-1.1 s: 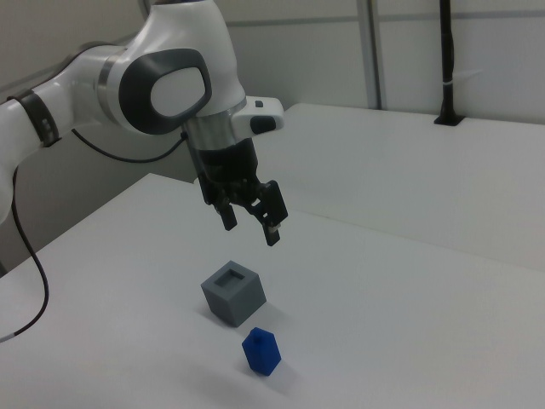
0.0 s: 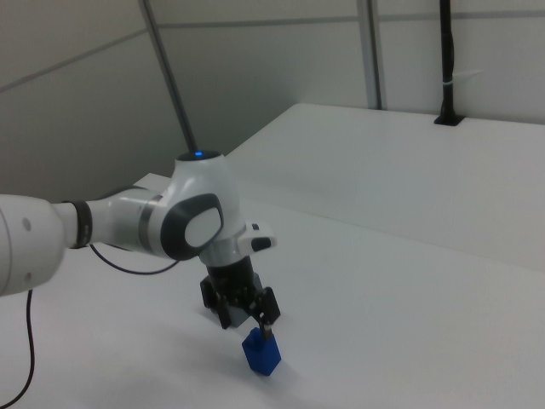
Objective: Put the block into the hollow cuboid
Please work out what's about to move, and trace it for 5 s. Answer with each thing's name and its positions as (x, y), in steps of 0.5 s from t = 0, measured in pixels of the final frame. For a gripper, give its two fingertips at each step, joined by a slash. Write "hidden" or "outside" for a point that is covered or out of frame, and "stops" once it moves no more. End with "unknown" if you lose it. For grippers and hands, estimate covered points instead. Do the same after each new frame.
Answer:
blue block: (261, 351) (261, 335) (260, 320) (259, 304) (229, 260) (227, 264) (225, 267) (222, 267) (223, 272) (223, 277) (224, 280)
gray hollow cuboid: (233, 294) (233, 294) (233, 294) (233, 294) (233, 294) (233, 294) (233, 294) (233, 294) (234, 298) (234, 303) (234, 307)
gripper: (267, 337)/(230, 327) (274, 357)/(245, 349) (270, 352)/(248, 346) (267, 307)/(247, 301) (236, 261)/(219, 255) (228, 271)/(213, 263) (230, 268)/(216, 259) (224, 268)/(211, 260) (225, 269)/(211, 260) (226, 278)/(214, 268) (225, 281)/(214, 271)

